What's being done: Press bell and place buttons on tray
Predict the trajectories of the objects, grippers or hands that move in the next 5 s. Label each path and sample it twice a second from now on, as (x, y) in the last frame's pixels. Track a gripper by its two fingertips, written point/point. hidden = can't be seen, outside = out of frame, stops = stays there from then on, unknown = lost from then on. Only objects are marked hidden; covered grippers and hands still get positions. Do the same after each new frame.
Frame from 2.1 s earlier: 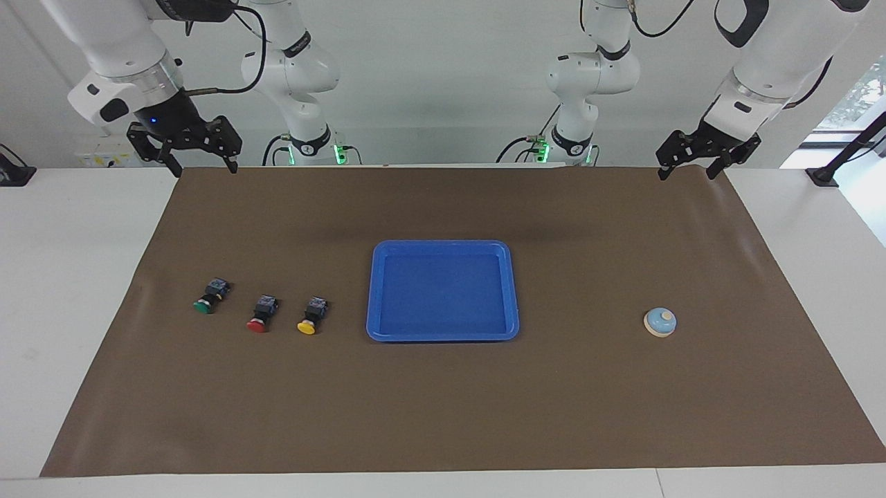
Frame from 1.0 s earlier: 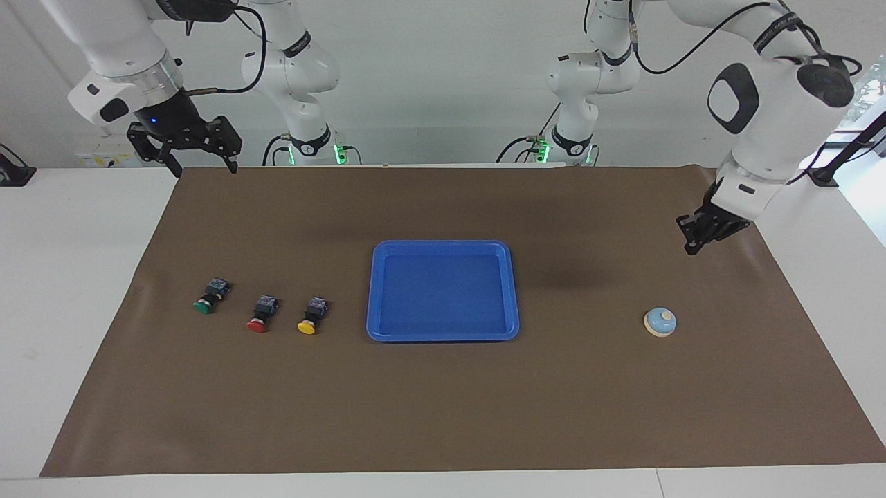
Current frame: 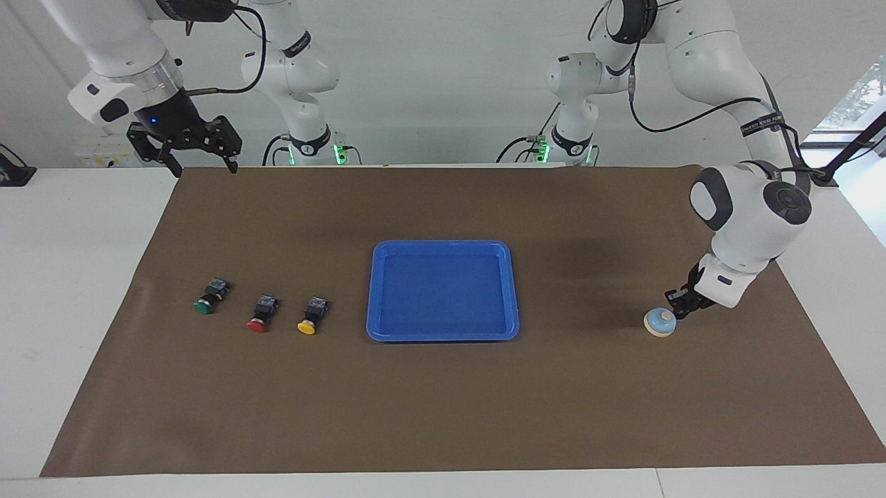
robot's left gripper: (682, 314)/(682, 314) (675, 313)/(675, 313) (669, 315)/(669, 315) (672, 310)/(673, 309) (681, 249)/(706, 246) (676, 195)/(720, 192) (671, 188)/(715, 186) stops
robot's right gripper: (180, 172)/(232, 169) (180, 172)/(232, 169) (180, 172)/(232, 169) (180, 172)/(232, 169) (181, 172)/(232, 168) (183, 169)/(234, 165) (207, 189)/(257, 187) (264, 250)/(307, 252) (285, 297)/(324, 299) (292, 312)/(329, 314) (302, 314)/(337, 316)

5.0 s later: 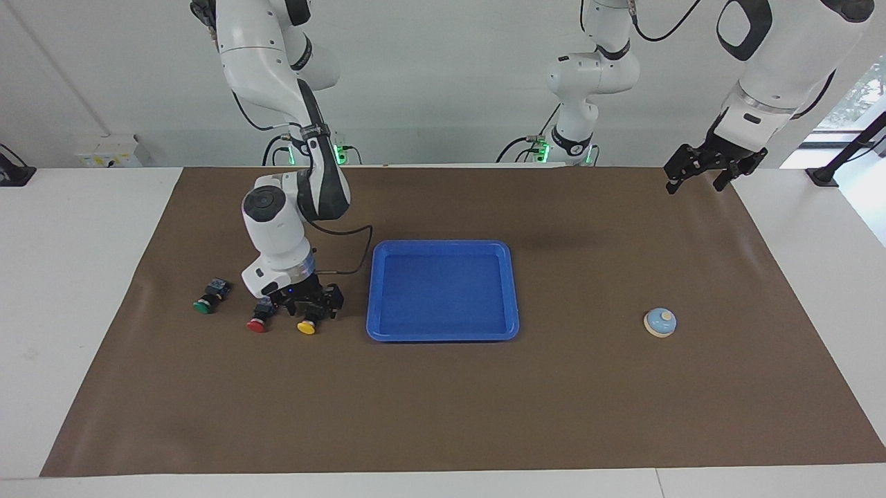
yellow push button: (313, 315) (316, 317) (313, 315) (359, 290) (400, 285) (404, 295) stops
robot's right gripper: (302, 314)/(337, 316) (308, 317)/(328, 319) (308, 316)/(326, 318) (352, 289)/(371, 290) (395, 284)/(413, 286) (398, 297)/(415, 298) (395, 296)/(415, 298) (374, 289)/(411, 294) (299, 279)/(340, 285) (241, 291)/(281, 298) (235, 300)/(272, 306)

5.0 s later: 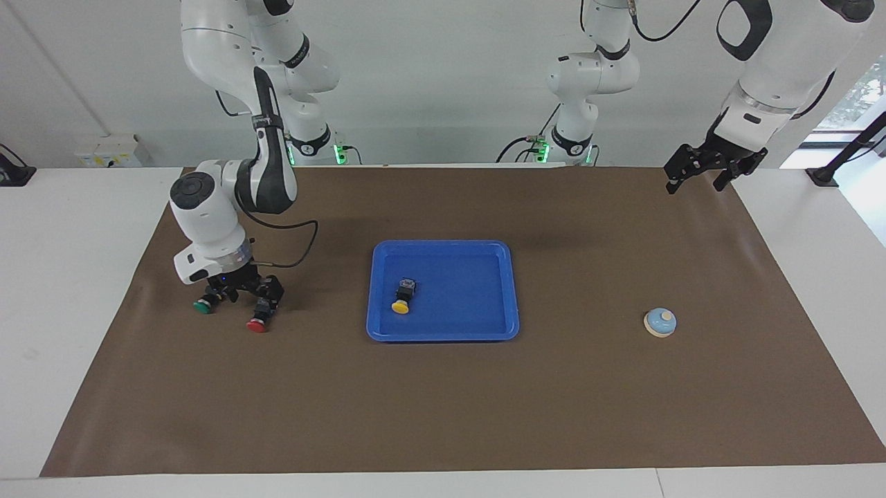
red push button: (262, 314) (261, 314) (264, 314) (308, 304) (404, 277) (444, 288) (445, 293) stops
robot's right gripper: (235, 300)/(272, 306) (244, 307)/(278, 312) (257, 311)/(273, 313) (314, 295)/(332, 297) (404, 267)/(422, 269) (438, 285)/(454, 286) (438, 294)/(454, 295) (425, 288)/(461, 292) (361, 283)/(401, 291) (246, 282)/(289, 287) (193, 288)/(232, 294)

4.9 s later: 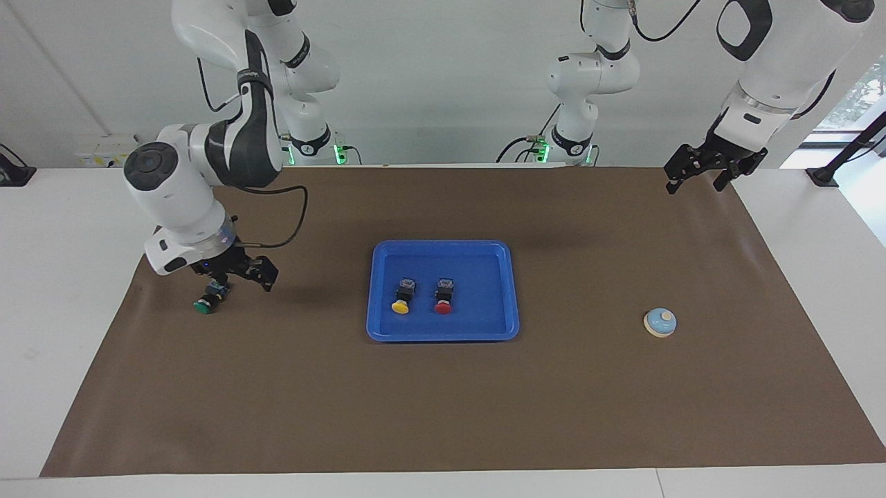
green push button: (212, 295) (212, 295) (212, 295) (211, 295) (229, 294) (300, 289) (400, 278) (458, 276) (478, 281) stops
robot's right gripper: (202, 285)/(241, 291) (190, 289)/(227, 294) (195, 296)/(231, 302) (206, 300)/(225, 303) (217, 299)/(233, 301) (289, 294)/(306, 296) (398, 277)/(415, 278) (459, 281)/(475, 281) (472, 286)/(487, 285) (468, 287)/(492, 286) (459, 278)/(496, 278)

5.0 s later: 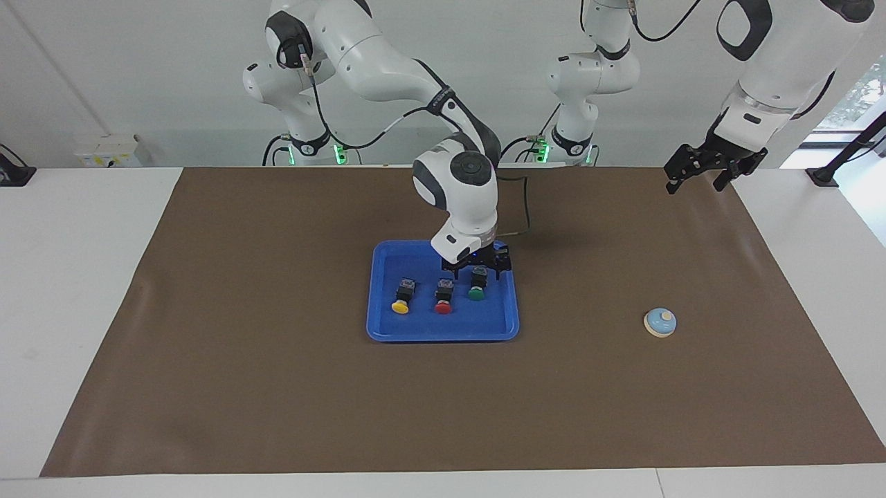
robot's left gripper: (675, 188)/(718, 185) (675, 188)/(718, 185) (675, 188)/(718, 185) (676, 189)/(719, 186) (678, 226)/(694, 225) (674, 288)/(675, 288) (666, 308)/(667, 308) (665, 312)/(666, 312) (671, 317)/(672, 317) (676, 307)/(677, 307) (687, 220)/(719, 218)
robot's right gripper: (458, 277)/(496, 278) (406, 259)/(448, 264) (275, 243)/(323, 243) (210, 206)/(261, 200) (193, 151)/(246, 147) (183, 157)/(236, 155) (187, 165)/(239, 163) stops

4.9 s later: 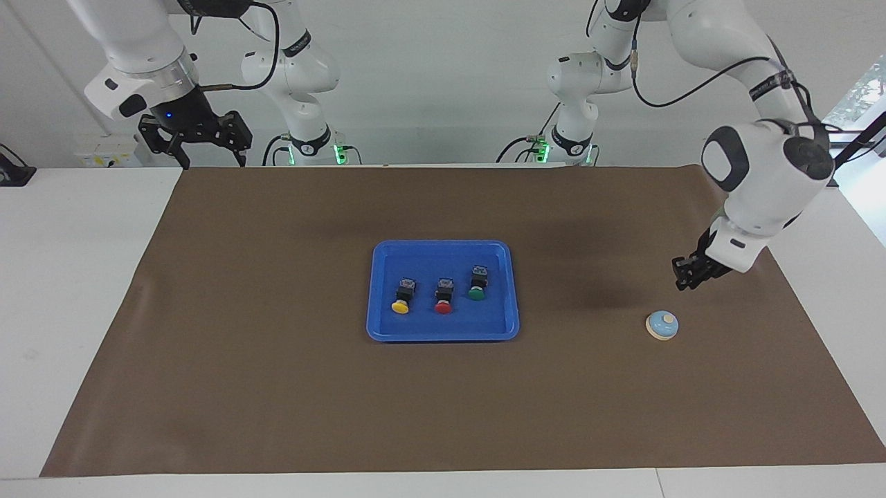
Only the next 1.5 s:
robot's left gripper: (686, 251)/(708, 248) (672, 182)/(716, 180) (668, 178)/(711, 176) (662, 178)/(706, 176)

